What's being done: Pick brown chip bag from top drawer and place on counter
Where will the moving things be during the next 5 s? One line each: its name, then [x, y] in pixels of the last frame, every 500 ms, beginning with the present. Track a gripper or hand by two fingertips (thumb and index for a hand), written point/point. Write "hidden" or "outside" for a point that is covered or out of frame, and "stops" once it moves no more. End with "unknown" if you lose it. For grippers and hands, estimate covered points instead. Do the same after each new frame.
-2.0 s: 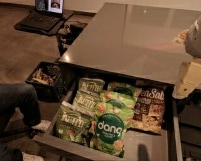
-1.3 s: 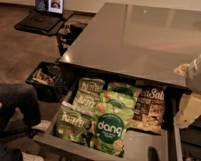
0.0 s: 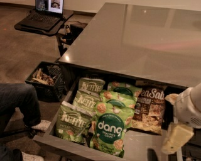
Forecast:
robot gripper: [166, 151]/[166, 98] [157, 151]/[162, 102] [148, 152]/[157, 105] [141, 143]/[156, 103] [136, 133]/[155, 100] [133, 126]/[155, 97] [133, 121]/[155, 95] [133, 117]/[156, 93] [136, 115]/[157, 92] [139, 114]/[159, 93] [142, 113]/[160, 94]
human hand: outside outside outside [3, 95]/[2, 103] [2, 96]/[1, 103] [1, 97]/[1, 103] [1, 101]/[1, 106] [1, 104]/[1, 110] outside outside outside

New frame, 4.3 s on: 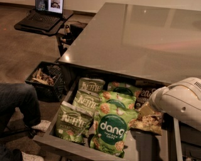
brown chip bag: [149, 109] [149, 109] [149, 109] [149, 109] [149, 109] [148, 109] [148, 108] [151, 108] [162, 110] [173, 115] [179, 115]
robot gripper: [138, 114]/[158, 93] [141, 113]/[160, 94] [142, 112]/[159, 95] [143, 110]/[157, 97] [145, 109]/[155, 100] [145, 108]/[152, 103] [146, 107]/[150, 105] [152, 107]/[156, 104] [170, 107]/[173, 104] [182, 112]/[185, 108] [188, 110]/[191, 105]
human hand: outside outside outside [1, 107]/[1, 114] [2, 102]/[3, 110] outside outside outside outside outside outside

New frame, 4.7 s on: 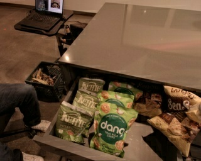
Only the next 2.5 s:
brown chip bag: [177, 118] [181, 113] [178, 108] [176, 110] [174, 112] [172, 114]
robot gripper: [186, 113]/[189, 109] [189, 108]/[192, 103] [185, 102]/[189, 98] [184, 103]/[188, 98] [184, 105]/[188, 100] [184, 107]/[189, 101]

